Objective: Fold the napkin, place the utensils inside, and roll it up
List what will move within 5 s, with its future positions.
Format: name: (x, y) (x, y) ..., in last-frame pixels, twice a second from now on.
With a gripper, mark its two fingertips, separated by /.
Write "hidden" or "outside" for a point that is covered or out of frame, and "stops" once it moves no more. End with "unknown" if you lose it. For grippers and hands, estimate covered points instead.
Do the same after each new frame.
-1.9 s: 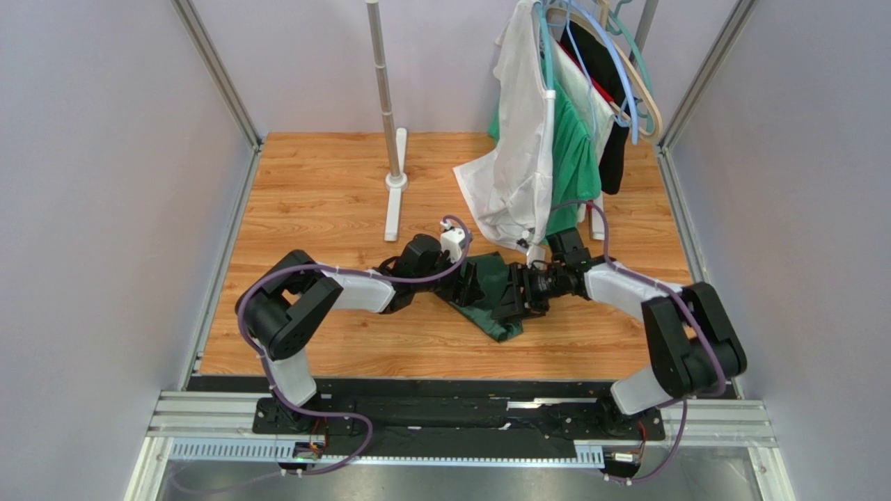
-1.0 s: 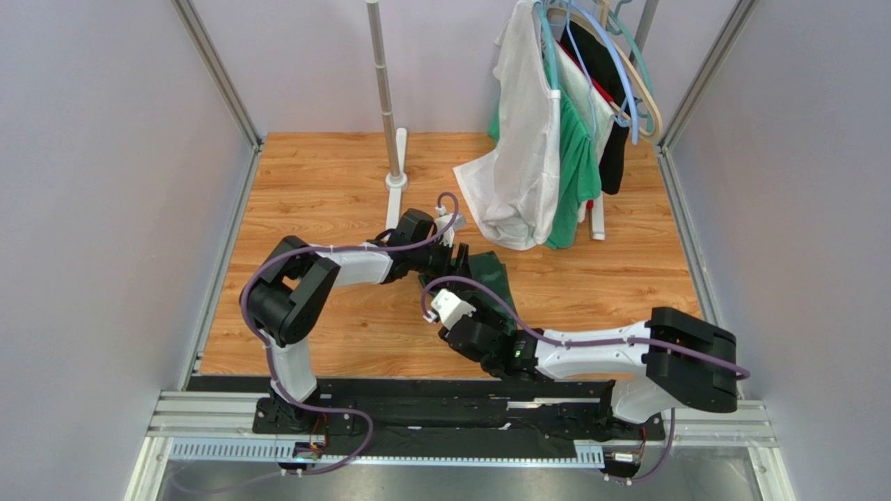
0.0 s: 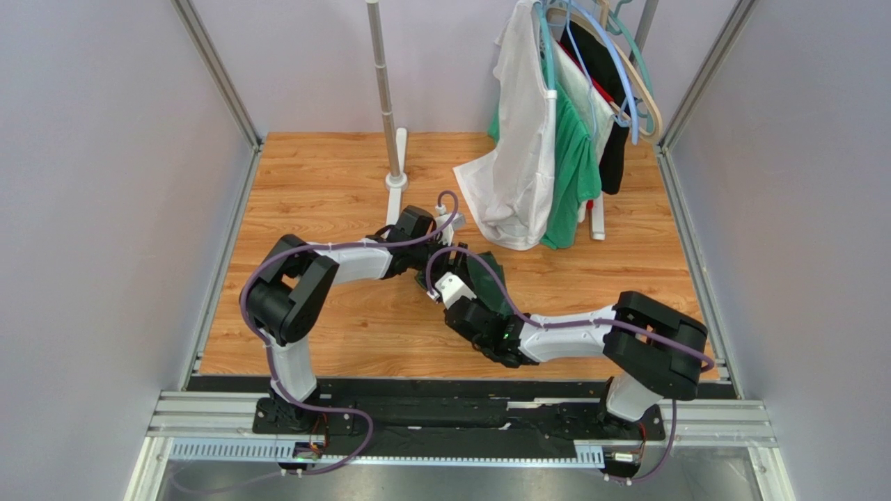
dark green napkin: (475, 289) (467, 299) (465, 304) (464, 311) (469, 313) (473, 313) (478, 312) (478, 309) (471, 302) (469, 301) (462, 305)
robot's left gripper: (457, 283)/(473, 289) (431, 266)/(454, 269) (411, 256)/(434, 263) (437, 268)/(453, 286) (451, 290)/(465, 309) (457, 296)/(473, 311) (468, 295)/(483, 308) (464, 294)/(479, 304) (459, 290)/(474, 298) (451, 287)/(468, 294) (409, 248)/(433, 256)
robot's right gripper: (470, 316)/(475, 312) (465, 320)/(465, 320) (463, 325)/(464, 325) (458, 332)/(458, 332) (460, 328)/(460, 328) (461, 327)/(462, 328) (479, 320)/(492, 321) (471, 330)/(486, 316) (469, 342)/(484, 323) (472, 322)/(473, 322) (467, 327)/(467, 327)

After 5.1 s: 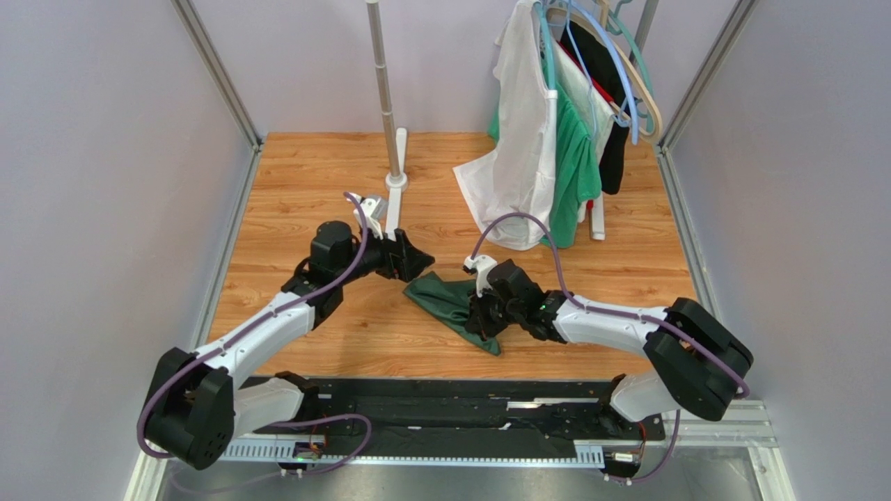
dark green napkin: (461, 306) (465, 312) (464, 317) (473, 320) (475, 320) (475, 317) (475, 313) (460, 307) stops
robot's left gripper: (408, 249)/(433, 258) (413, 271)/(435, 281) (417, 273)/(437, 283) (473, 307)/(480, 327) (472, 305)/(478, 317) (473, 309)/(473, 309) (480, 307)/(480, 307) (475, 308)/(475, 308) (474, 309)/(474, 309) (463, 296)/(474, 302) (435, 254)/(451, 259)
robot's right gripper: (467, 328)/(467, 328) (471, 331)/(471, 331) (469, 332)/(469, 332) (473, 327)/(473, 327) (476, 325)/(476, 325) (475, 321)/(484, 326) (481, 311)/(499, 298) (466, 345)/(483, 322) (464, 339)/(475, 324) (465, 330)/(466, 329) (464, 329)/(464, 329)

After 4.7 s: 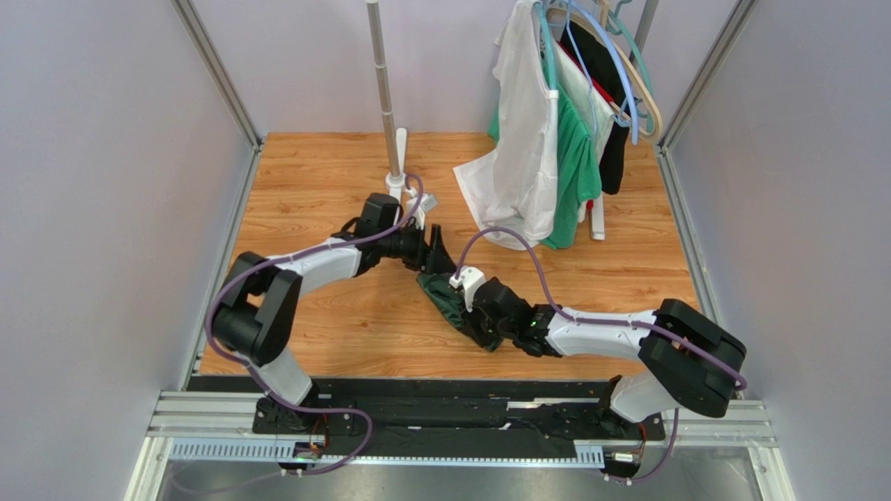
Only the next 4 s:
robot's left gripper: (444, 266)/(458, 270) (432, 263)/(448, 268) (432, 271)/(446, 276) (426, 280)/(444, 280) (439, 282)/(442, 281) (437, 277)/(437, 277) (427, 266)/(427, 266) (423, 262)/(436, 259) (410, 251)/(437, 248)
robot's right gripper: (466, 330)/(466, 330) (466, 329)/(466, 329) (468, 327)/(468, 327) (467, 327)/(468, 327) (468, 327)/(468, 327) (463, 323)/(471, 322) (475, 314)/(487, 312) (490, 304)/(506, 301) (500, 299)/(517, 296)

